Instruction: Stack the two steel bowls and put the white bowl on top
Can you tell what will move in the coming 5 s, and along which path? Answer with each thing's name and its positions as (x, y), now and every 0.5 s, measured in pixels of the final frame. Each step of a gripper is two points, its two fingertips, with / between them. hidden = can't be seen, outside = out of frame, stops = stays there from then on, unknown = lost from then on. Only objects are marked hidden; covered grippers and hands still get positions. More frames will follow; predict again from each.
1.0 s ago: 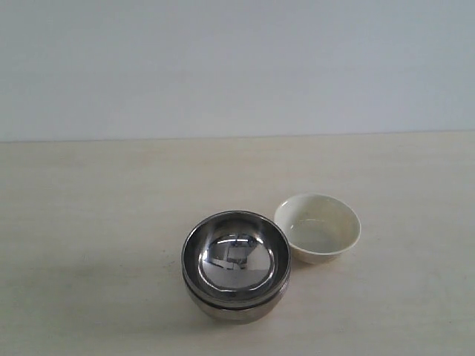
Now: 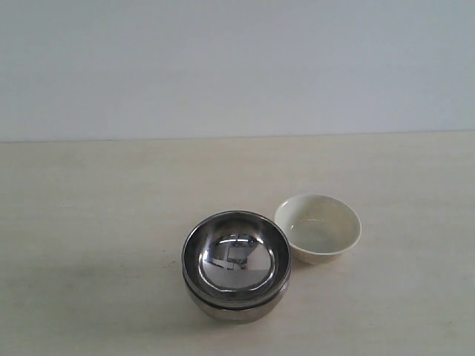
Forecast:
white bowl: (318, 228) (318, 228) (318, 228) (320, 228) (325, 227) (327, 226) (325, 225) (323, 222) (324, 179) (295, 188) (253, 202)
robot's right gripper: outside (468, 105)/(471, 107) (375, 126)/(401, 130) (327, 209)/(348, 211) (330, 205)/(351, 204) (344, 202)/(367, 200) (342, 222)/(364, 220) (350, 227)/(351, 226) (354, 178)/(354, 178) (324, 190)/(324, 190) (275, 204)/(275, 204)

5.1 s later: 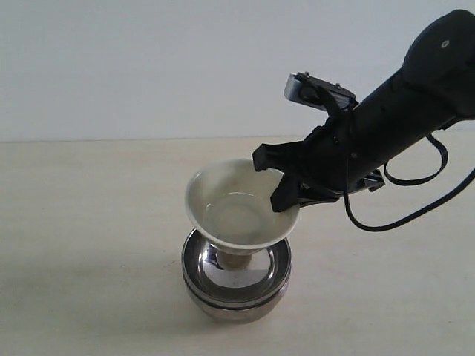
white bowl: (242, 206) (229, 231) (234, 247) (234, 261) stops
robot's right gripper: (274, 205)/(274, 205) (261, 225)/(261, 225) (259, 239)/(267, 239) (265, 224)/(295, 221) (324, 171)/(325, 171) (411, 151)/(411, 151) outside outside outside outside outside

